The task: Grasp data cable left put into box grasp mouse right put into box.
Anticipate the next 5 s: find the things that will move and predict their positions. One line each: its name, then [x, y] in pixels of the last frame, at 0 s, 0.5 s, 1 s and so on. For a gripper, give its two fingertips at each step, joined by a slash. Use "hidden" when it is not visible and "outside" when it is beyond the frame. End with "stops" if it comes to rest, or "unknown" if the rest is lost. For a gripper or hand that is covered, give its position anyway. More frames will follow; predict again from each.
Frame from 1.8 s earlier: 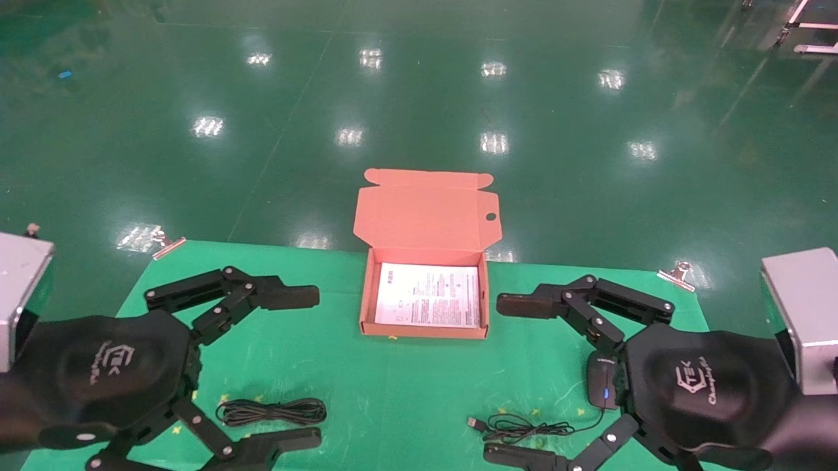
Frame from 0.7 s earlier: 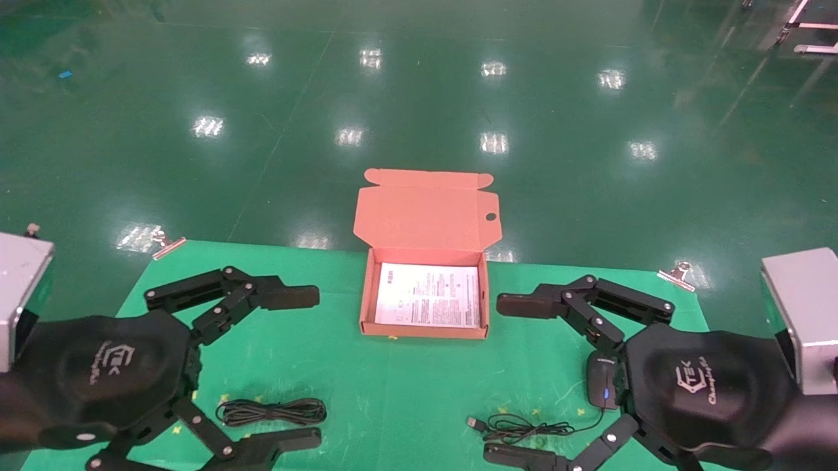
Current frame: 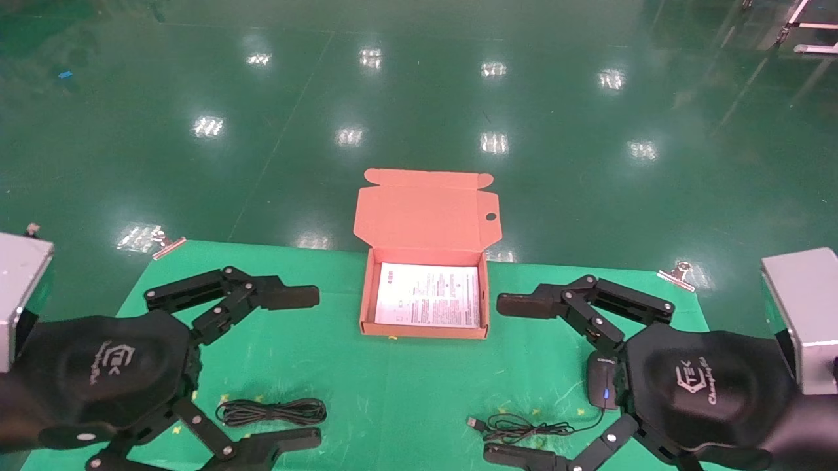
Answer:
black coiled data cable: [271, 412] [271, 412] [271, 412] [271, 412] [271, 412] [271, 412] [271, 412] [271, 412] [272, 411] [274, 406] [276, 394]
robot's left gripper: [306, 423]/[307, 309] [306, 423]/[307, 309] [302, 441]/[304, 334] [289, 452]/[303, 377] [257, 436]/[271, 378] [252, 440]/[256, 387] [260, 436]/[260, 386] [260, 435]/[260, 386] [262, 432]/[262, 389] [265, 424]/[265, 398] [266, 415]/[266, 407]
robot's right gripper: [510, 431]/[513, 321] [510, 431]/[513, 321] outside/[501, 370] outside/[538, 431] outside/[586, 435] outside/[559, 432] [561, 470]/[541, 416] [556, 463]/[537, 411] [554, 460]/[538, 415] [549, 451]/[539, 425] [545, 440]/[543, 433]

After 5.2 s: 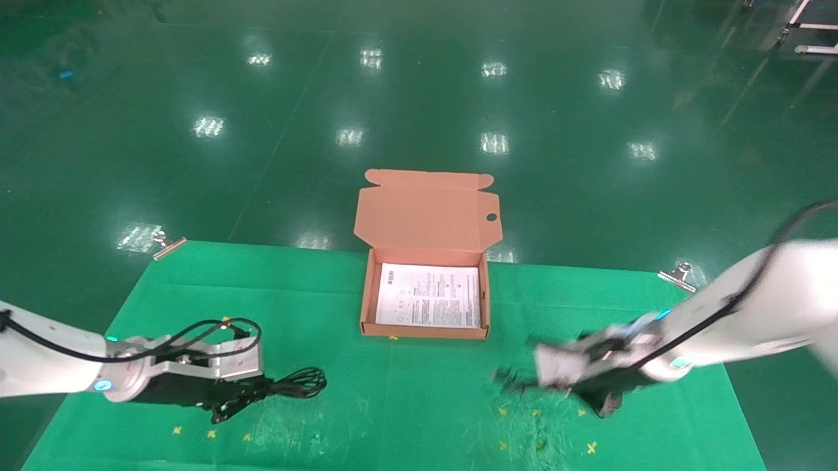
black coiled data cable: [276, 387] [305, 270] [329, 165] [309, 158] [278, 173] [247, 187] [228, 195] [246, 204] [338, 245] [419, 269] [434, 273]
black wired mouse: [593, 360] [570, 241] [488, 173] [457, 158] [435, 203] [412, 261] [403, 299] [407, 302] [415, 308] stops
robot's left gripper: [268, 407]/[268, 401] [285, 317]/[285, 311] [316, 198]/[314, 192] [307, 162]/[305, 157] [249, 191]/[247, 185] [213, 207]/[211, 202] [211, 209]/[209, 204] [214, 210]/[213, 205] [289, 240]/[288, 235] [397, 272]/[396, 268] [422, 276]/[422, 270]
robot's right gripper: [552, 418]/[551, 414] [577, 238]/[577, 235] [506, 84]/[506, 79] [467, 61]/[468, 56] [430, 110]/[430, 106] [402, 175]/[403, 172] [414, 230]/[415, 227] [425, 256]/[426, 252] [457, 239]/[461, 226] [544, 225]/[559, 187] [561, 230]/[582, 180]

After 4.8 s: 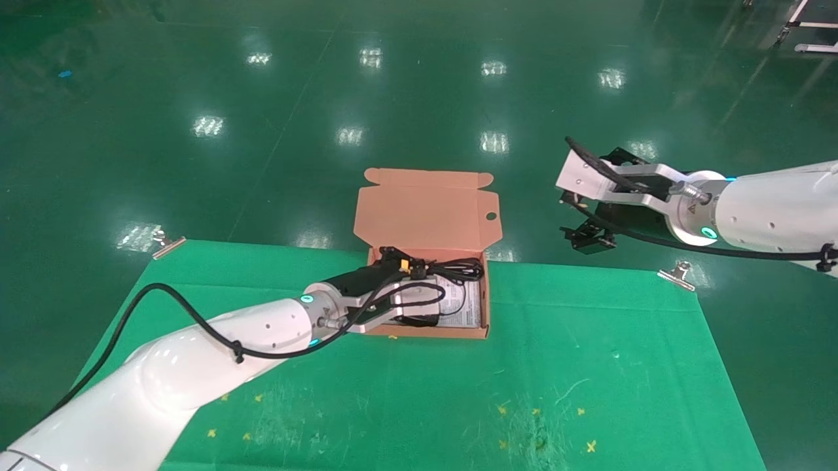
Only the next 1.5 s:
black coiled data cable: [436, 271] [432, 277] [426, 289] [426, 289]
robot's left gripper: [420, 276]/[420, 271] [418, 270]/[417, 259] [408, 225]/[401, 195] [397, 254]/[381, 210]
robot's right gripper: [560, 228]/[579, 181] [563, 221]/[584, 171] [577, 175]/[597, 119] [553, 243]/[574, 192]

